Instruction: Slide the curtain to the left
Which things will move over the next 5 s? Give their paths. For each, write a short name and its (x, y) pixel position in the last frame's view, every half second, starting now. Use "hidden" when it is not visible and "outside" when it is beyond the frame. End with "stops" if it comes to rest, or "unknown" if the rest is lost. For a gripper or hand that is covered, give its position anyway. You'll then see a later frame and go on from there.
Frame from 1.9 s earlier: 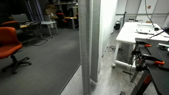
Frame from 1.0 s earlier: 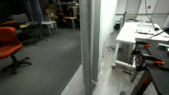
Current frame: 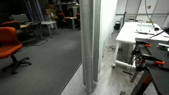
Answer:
grey curtain: (96, 36) (95, 36) (95, 36) (95, 36) (95, 36) (95, 36) (95, 36) (94, 36) (94, 36) (94, 36) (92, 37)

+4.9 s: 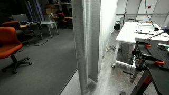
grey curtain: (92, 36) (90, 37) (88, 38) (85, 38) (78, 39) (67, 40) (59, 42) (55, 43) (53, 44) stops

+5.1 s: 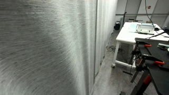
grey curtain: (53, 44) (53, 44) (54, 44) (68, 40) (78, 39) (80, 39) (82, 39) (81, 38) stops

